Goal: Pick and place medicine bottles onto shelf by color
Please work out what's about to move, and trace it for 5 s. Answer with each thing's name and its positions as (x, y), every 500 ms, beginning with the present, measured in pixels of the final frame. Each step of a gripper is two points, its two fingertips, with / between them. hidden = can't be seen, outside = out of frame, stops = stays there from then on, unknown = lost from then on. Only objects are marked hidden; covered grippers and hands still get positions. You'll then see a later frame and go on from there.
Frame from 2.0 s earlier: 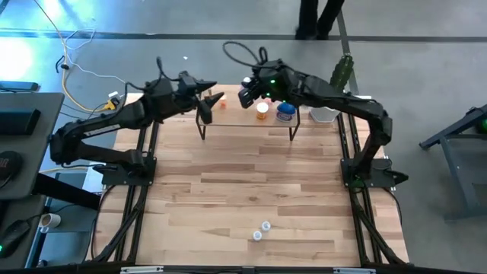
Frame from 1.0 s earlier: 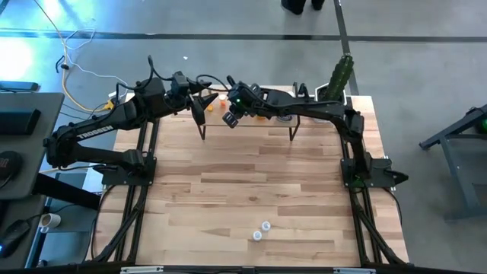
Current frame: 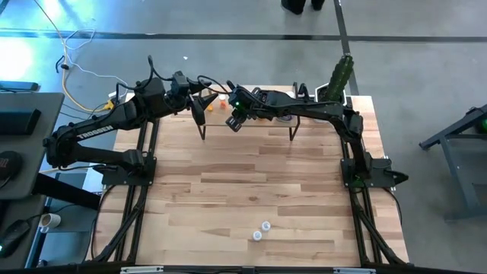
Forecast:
robot's left gripper: (212, 84)/(218, 94) (212, 84)/(218, 94) (212, 84)/(218, 94) (209, 95)/(214, 105) (213, 116)/(216, 127) (215, 135)/(216, 147) (214, 148)/(213, 161) (213, 155)/(212, 166) stops
robot's right gripper: (235, 112)/(240, 107) (234, 113)/(240, 106) (231, 105)/(238, 98) (237, 107)/(243, 99) (254, 127)/(259, 118) (262, 147)/(264, 137) (279, 172)/(280, 162) (285, 189)/(286, 179) (278, 210)/(275, 198) (273, 222)/(268, 210) (266, 231)/(262, 220)

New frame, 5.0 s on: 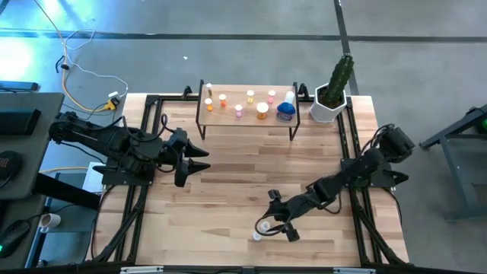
white medicine bottle: (266, 226) (266, 226) (266, 226) (266, 225) (260, 203) (257, 161) (264, 120) (273, 81) (273, 64) (266, 78) (269, 85)
robot's left gripper: (209, 155)/(211, 166) (208, 156)/(210, 166) (208, 156)/(210, 166) (208, 156)/(210, 166) (208, 152)/(210, 163) (207, 142)/(211, 153) (206, 127)/(211, 139) (203, 103)/(211, 113) (199, 94)/(208, 103) stops
robot's right gripper: (266, 231)/(262, 220) (265, 234)/(261, 223) (266, 234)/(262, 224) (264, 230)/(262, 224) (257, 211)/(256, 205) (252, 165)/(253, 159) (266, 114)/(269, 110) (280, 64)/(285, 60) (268, 63)/(271, 59) (260, 80)/(262, 76) (265, 86)/(267, 82)

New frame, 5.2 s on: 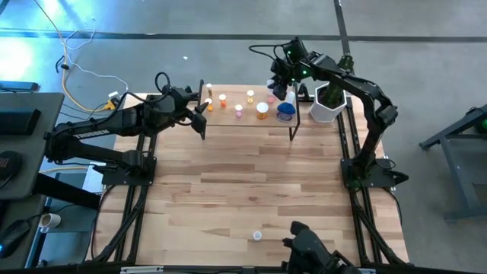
robot's left gripper: (199, 94)/(208, 102) (199, 94)/(208, 102) (204, 99)/(212, 108) (208, 105)/(215, 116) (233, 133)/(234, 148) (247, 167)/(244, 182) (254, 192)/(252, 208) (258, 213)/(254, 228) (259, 228)/(254, 242) (264, 232)/(260, 246) (262, 235)/(260, 242)
robot's right gripper: (268, 88)/(269, 83) (271, 90)/(273, 85) (270, 88)/(274, 81) (275, 78)/(280, 71) (273, 74)/(279, 69) (270, 84)/(275, 78) (269, 87)/(274, 81) (270, 87)/(275, 81) (270, 88)/(275, 82) (271, 91)/(276, 85) (272, 92)/(277, 86)

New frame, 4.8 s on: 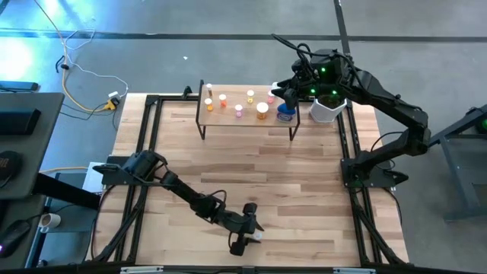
white medicine bottle: (257, 236) (256, 230) (251, 188) (237, 153) (215, 134) (217, 121) (217, 114) stops
robot's left gripper: (263, 232)/(260, 243) (261, 228)/(260, 236) (266, 194)/(265, 202) (244, 150)/(244, 157) (217, 127)/(219, 134) (220, 116)/(223, 123) (219, 108)/(223, 113) (219, 108)/(223, 114) (220, 101)/(226, 110) (214, 92)/(220, 103) (183, 113)/(185, 123)
robot's right gripper: (272, 92)/(277, 86) (272, 92)/(277, 86) (272, 92)/(278, 86) (273, 88)/(278, 83) (273, 81)/(279, 76) (274, 78)/(281, 73) (275, 77)/(282, 71) (275, 77)/(282, 71) (275, 77)/(282, 71) (274, 78)/(281, 72) (267, 81)/(273, 74)

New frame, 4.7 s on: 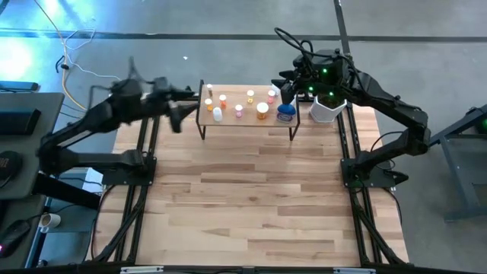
robot's left gripper: (198, 94)/(202, 104) (184, 125)/(185, 136) (192, 143)/(191, 154) stops
robot's right gripper: (272, 81)/(279, 75) (265, 82)/(271, 75) (273, 86)/(278, 79) (296, 104)/(300, 96) (300, 140)/(301, 132) (308, 150)/(308, 141) (306, 156)/(306, 149) stops

